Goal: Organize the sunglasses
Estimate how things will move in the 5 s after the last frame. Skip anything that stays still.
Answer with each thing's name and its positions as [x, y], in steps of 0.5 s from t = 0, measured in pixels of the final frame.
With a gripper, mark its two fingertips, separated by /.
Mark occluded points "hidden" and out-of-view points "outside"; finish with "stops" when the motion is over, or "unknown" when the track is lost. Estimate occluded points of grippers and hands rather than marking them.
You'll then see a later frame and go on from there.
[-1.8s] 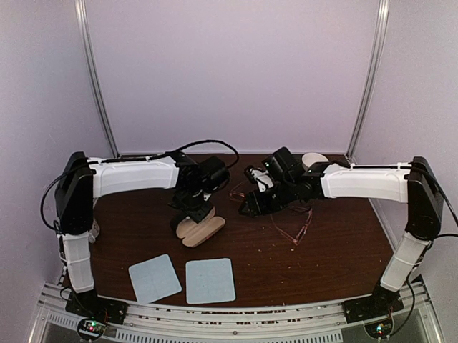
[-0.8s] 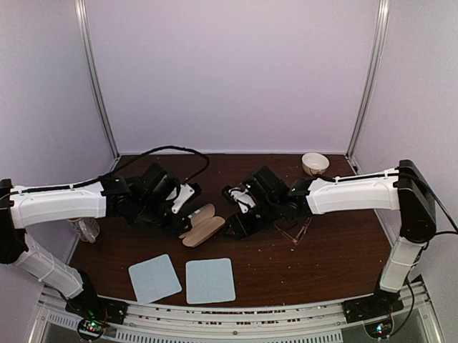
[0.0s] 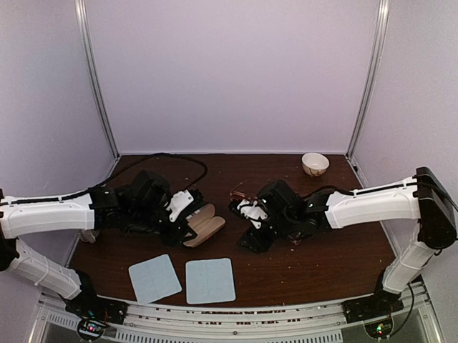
light blue cleaning cloth: [210, 281] [210, 281] [210, 281] [210, 281] [210, 281] [210, 281] [211, 281] [215, 278] [227, 270] [238, 259] [242, 257]
left gripper: [185, 244]/[196, 235] [201, 230]/[213, 223] [205, 224]/[216, 217] [193, 241]/[205, 234] [184, 252]/[196, 245] [181, 253]/[194, 246] [181, 252]/[193, 245] [182, 252]/[195, 244] [184, 252]/[197, 244] [185, 252]/[198, 244] [190, 260]/[202, 252]
right gripper: [238, 244]/[248, 251] [237, 244]/[248, 252] [235, 233]/[246, 241] [227, 257]/[237, 265] [223, 264]/[233, 272] [222, 263]/[231, 271] [223, 265]/[231, 273] [230, 264]/[237, 271] [243, 255]/[250, 262] [254, 245]/[261, 252] [261, 242]/[268, 249]

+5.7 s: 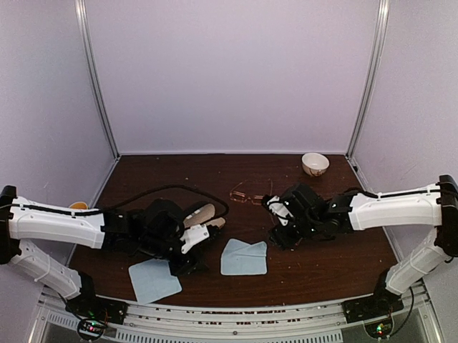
light blue cleaning cloth: [244, 258] [244, 258] [244, 258] [244, 258] [244, 257] [245, 256] [244, 256] [243, 256] [243, 257] [240, 265] [240, 268]
left gripper: [198, 274]/[208, 267] [209, 285]/[218, 278] [218, 284]/[227, 277] [222, 282]/[231, 275] [223, 279]/[230, 272] [223, 275]/[228, 269] [222, 274]/[226, 269] [220, 274]/[224, 269] [218, 275]/[223, 270] [219, 288]/[226, 282] [219, 286]/[226, 282]
right gripper: [269, 239]/[278, 248] [271, 251]/[280, 260] [272, 256]/[281, 265] [271, 257]/[279, 266] [267, 262]/[277, 271] [264, 268]/[274, 277] [263, 275]/[271, 281] [268, 278]/[275, 284] [271, 281]/[277, 287] [273, 293]/[280, 297] [278, 302]/[285, 304]

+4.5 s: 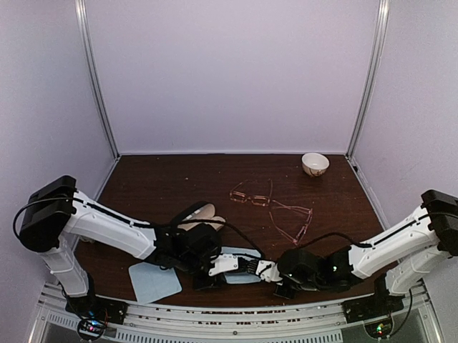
left gripper: [219, 288]/[226, 282] [219, 286]/[226, 282] [220, 286]/[227, 283] [220, 286]/[226, 283] [220, 285]/[225, 282] [220, 284]/[225, 281] [221, 284]/[225, 281] [221, 285]/[225, 282] [222, 282]/[226, 279] [223, 275]/[226, 272] [223, 271]/[227, 267]
right gripper: [273, 293]/[280, 297] [278, 302]/[285, 304] [267, 299]/[274, 303] [259, 296]/[267, 301] [255, 291]/[263, 297] [257, 292]/[264, 297] [259, 293]/[267, 298] [262, 295]/[271, 299] [263, 291]/[272, 295] [261, 281]/[269, 286] [258, 276]/[266, 281]

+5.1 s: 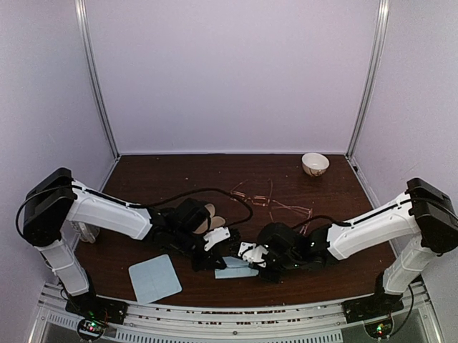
left gripper: [223, 269]/[227, 266] [222, 269]/[226, 266] [221, 269]/[225, 265] [218, 266]/[224, 262] [213, 262]/[221, 256] [204, 260]/[214, 253] [201, 272]/[211, 264] [202, 285]/[212, 277] [206, 285]/[216, 278] [212, 281]/[222, 274] [214, 280]/[223, 272]
right gripper: [258, 275]/[266, 279] [256, 274]/[264, 279] [254, 273]/[262, 278] [253, 268]/[261, 274] [253, 260]/[262, 266] [254, 249]/[265, 257] [259, 247]/[270, 256] [264, 249]/[275, 259] [265, 251]/[275, 261] [264, 253]/[274, 263] [265, 262]/[275, 270]

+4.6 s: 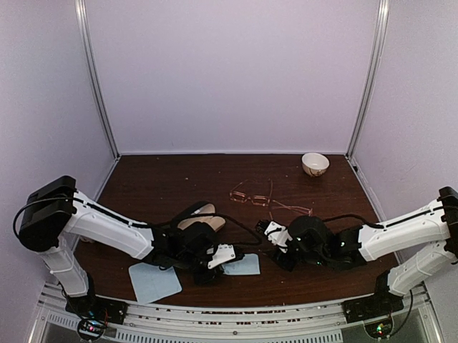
right gripper: [263, 253]/[274, 263] [265, 266]/[275, 273] [261, 273]/[271, 278] [260, 274]/[270, 279] [265, 275]/[273, 280] [266, 278]/[273, 282] [266, 282]/[273, 286] [264, 283]/[272, 287] stops

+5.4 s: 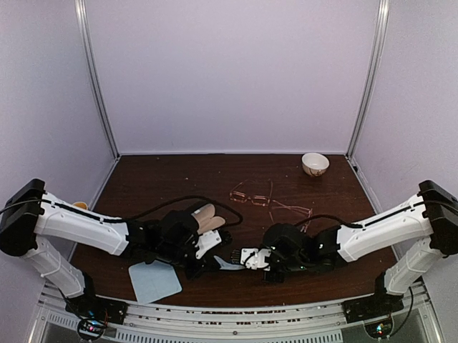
light blue cleaning cloth: [231, 264] [226, 258] [221, 251] [216, 244] [212, 241] [208, 239] [206, 236] [204, 234] [204, 233] stops
left gripper: [217, 269]/[220, 266] [213, 263]/[216, 260] [207, 258]/[210, 254] [202, 252]/[206, 248] [199, 249]/[203, 245] [195, 245]/[199, 241] [192, 243]/[195, 238] [187, 241]/[191, 237] stops
right gripper: [263, 278]/[270, 282] [255, 264]/[261, 268] [244, 250]/[250, 254] [234, 238]/[239, 242] [227, 233]/[233, 237] [221, 228]/[227, 232] [216, 223]/[222, 228] [212, 222]/[218, 227] stops

